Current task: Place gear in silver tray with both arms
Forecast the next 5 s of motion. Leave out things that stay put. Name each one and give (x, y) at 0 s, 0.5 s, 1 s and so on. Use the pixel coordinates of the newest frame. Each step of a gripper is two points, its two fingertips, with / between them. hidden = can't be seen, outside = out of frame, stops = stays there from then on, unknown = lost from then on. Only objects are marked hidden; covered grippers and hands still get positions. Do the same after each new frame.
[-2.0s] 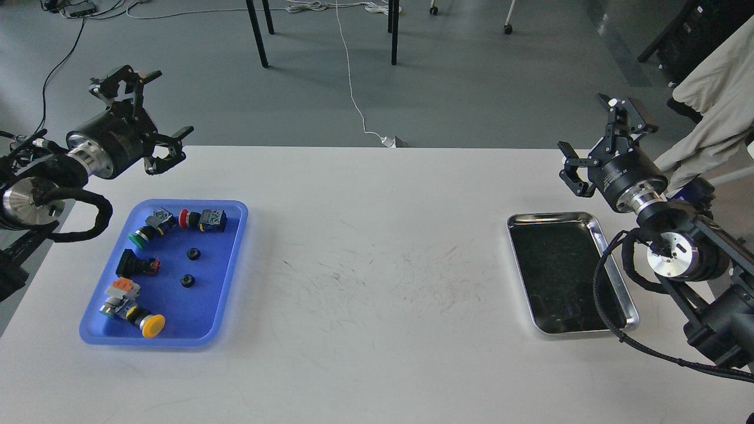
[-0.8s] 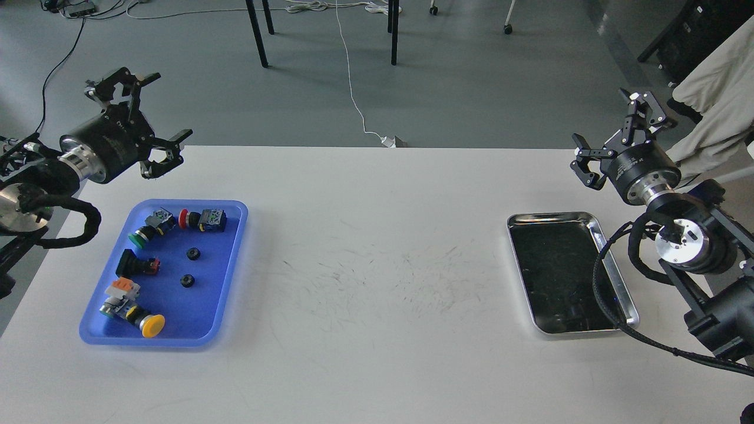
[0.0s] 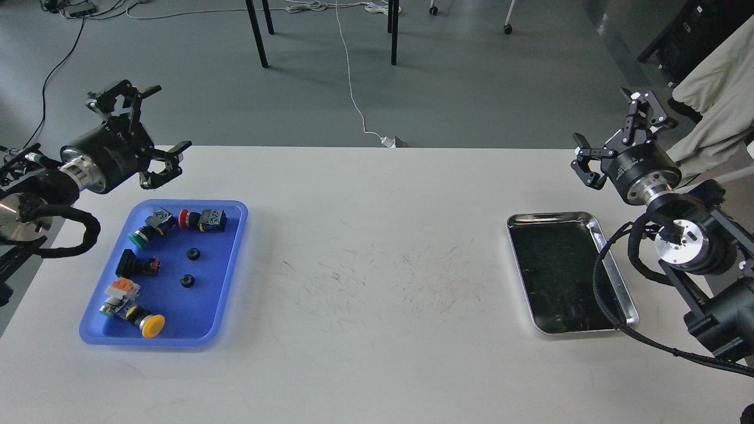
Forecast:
robot's left gripper: (154, 92)/(184, 141) (150, 94)/(179, 144) (148, 97)/(177, 147) (147, 95)/(177, 145) (151, 99)/(179, 149) (155, 144)/(158, 200) (154, 111)/(154, 165) (156, 109)/(151, 162) (162, 94)/(136, 132) (210, 128)/(176, 144) (221, 160)/(186, 162)
robot's right gripper: (621, 90)/(578, 131) (620, 93)/(578, 134) (620, 94)/(577, 135) (620, 94)/(577, 135) (612, 96)/(570, 137) (612, 98)/(570, 138) (612, 99)/(571, 139) (614, 101)/(573, 141) (617, 103)/(576, 144) (618, 108)/(577, 148) (619, 111)/(579, 151)

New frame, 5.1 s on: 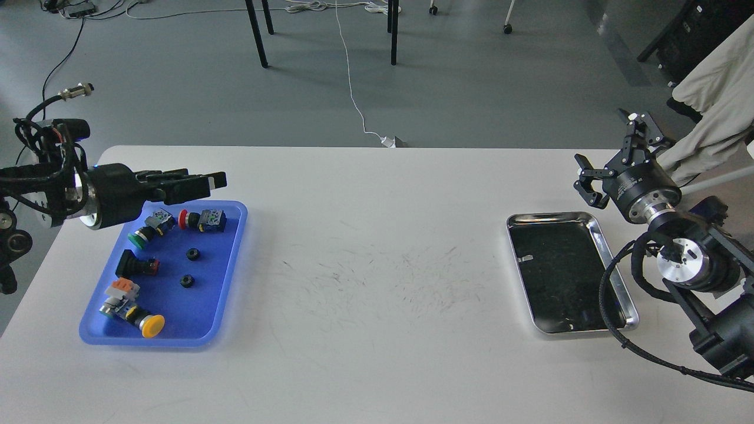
robot's left gripper: (222, 181)/(187, 179) (206, 199)/(170, 184) (203, 184)/(168, 171) (218, 229)/(186, 201) (217, 247)/(188, 219) (206, 253)/(180, 227) (204, 259)/(180, 233) (215, 260)/(192, 235) (208, 259)/(192, 242) (206, 258)/(195, 246) (208, 257)/(200, 248)
robot's right gripper: (620, 110)/(581, 151) (626, 109)/(586, 150) (624, 112)/(586, 153) (630, 111)/(592, 153) (638, 110)/(600, 152) (639, 111)/(601, 153) (640, 112)/(602, 154) (640, 113)/(602, 155) (640, 113)/(602, 155) (636, 116)/(600, 158) (634, 118)/(599, 160)

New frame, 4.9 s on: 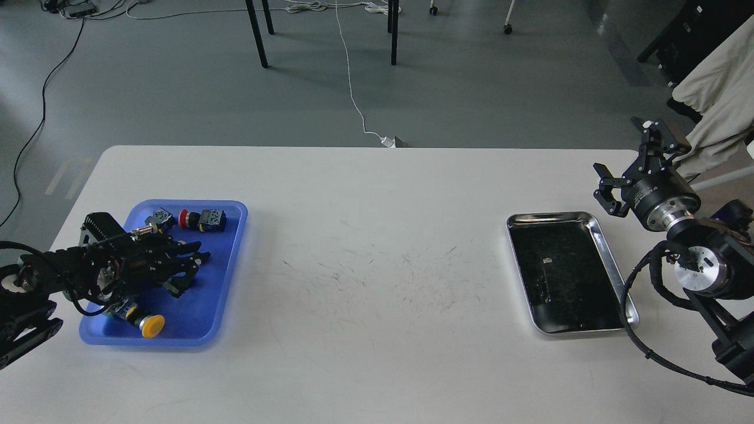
robot's left gripper: (207, 257)/(199, 248) (209, 259)/(198, 248) (214, 265)/(202, 252) (212, 268)/(201, 257) (208, 266)/(202, 259) (210, 268)/(200, 257) (215, 252)/(202, 238) (203, 249)/(190, 234) (206, 266)/(193, 252) (210, 266)/(198, 252) (213, 268)/(202, 256)

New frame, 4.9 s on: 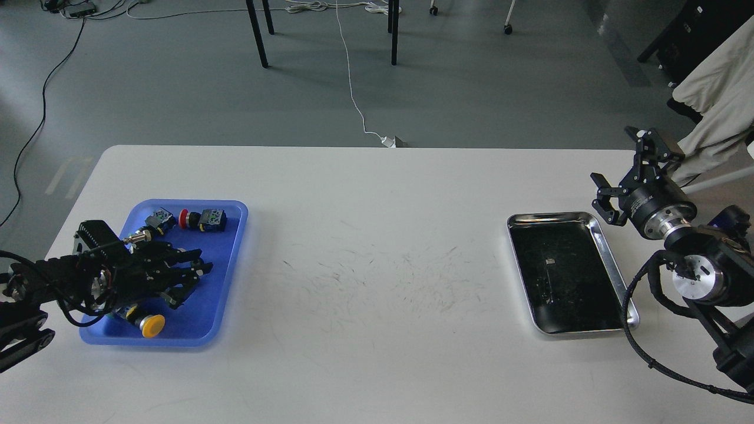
small black gear: (197, 263) (198, 261) (194, 259) (194, 259) (194, 259) (194, 259) (196, 259) (192, 222) (301, 204) (400, 231) (444, 258)
robot's left gripper: (210, 268)/(199, 256) (213, 267)/(204, 257) (209, 265)/(199, 253) (202, 264)/(189, 250) (202, 268)/(187, 252) (206, 265)/(196, 254) (204, 264)/(199, 259) (203, 227)/(198, 221) (303, 194)/(299, 187) (411, 237)/(408, 229) (462, 270)/(458, 261)
robot's right gripper: (628, 128)/(596, 170) (629, 128)/(597, 170) (628, 128)/(595, 170) (628, 130)/(596, 171) (629, 131)/(597, 172) (629, 134)/(597, 176) (629, 134)/(597, 176) (629, 135)/(597, 176) (638, 133)/(605, 175) (651, 130)/(619, 172) (659, 128)/(627, 171)

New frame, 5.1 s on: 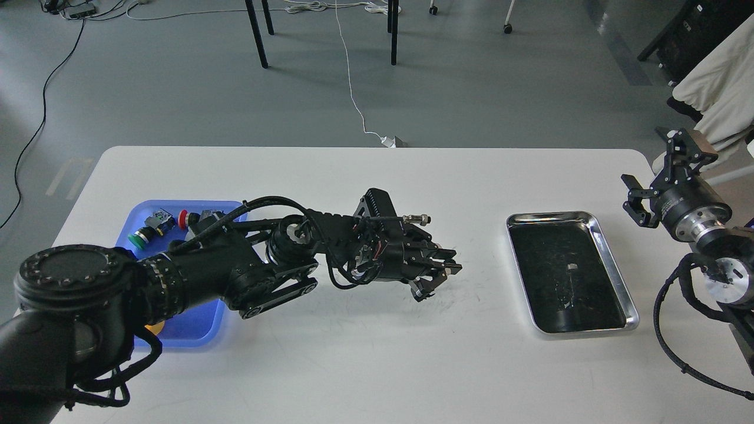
small black gear: (450, 261) (425, 261) (421, 264) stops
robot's left gripper: (457, 268)/(454, 260) (434, 268)/(430, 259) (433, 273)/(426, 261) (438, 269)/(428, 253) (454, 203)/(435, 187) (367, 93)/(335, 97) (270, 25)/(251, 54) (235, 29)/(230, 69) (215, 34)/(218, 77) (223, 62)/(233, 107) (191, 70)/(200, 117)
robot's right gripper: (659, 128)/(627, 171) (658, 129)/(626, 172) (658, 129)/(626, 172) (656, 132)/(626, 175) (635, 138)/(618, 183) (626, 120)/(622, 165) (577, 91)/(591, 129) (507, 147)/(539, 155) (480, 179)/(514, 164) (462, 222)/(488, 192) (466, 235)/(491, 205)

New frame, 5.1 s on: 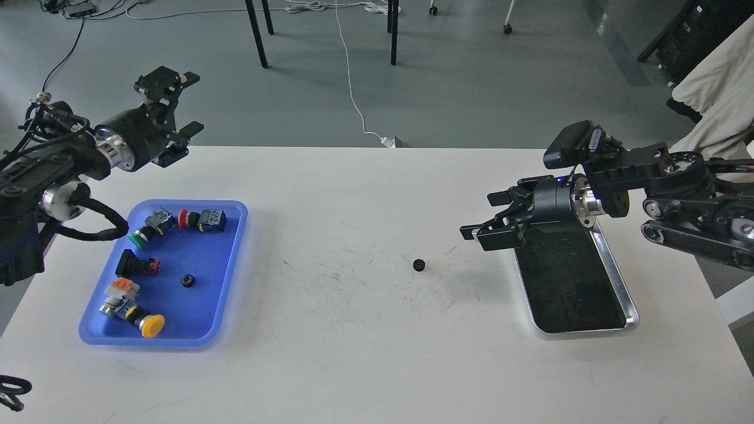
robot's left gripper: (189, 77)/(196, 122) (166, 72)/(174, 118) (153, 61)/(164, 108) (137, 54)/(151, 102) (132, 51)/(147, 99) (128, 51)/(143, 98) (128, 53)/(143, 101) (127, 53)/(143, 100) (127, 54)/(143, 102) (126, 55)/(142, 102) (124, 61)/(140, 108)
robot's right gripper: (465, 235)/(490, 204) (455, 259)/(473, 222) (432, 268)/(447, 230) (421, 278)/(433, 241) (409, 283)/(419, 250) (417, 282)/(426, 254) (416, 280)/(423, 255) (416, 277)/(421, 258) (420, 271)/(424, 258) (421, 268)/(423, 262) (430, 257)/(430, 256)

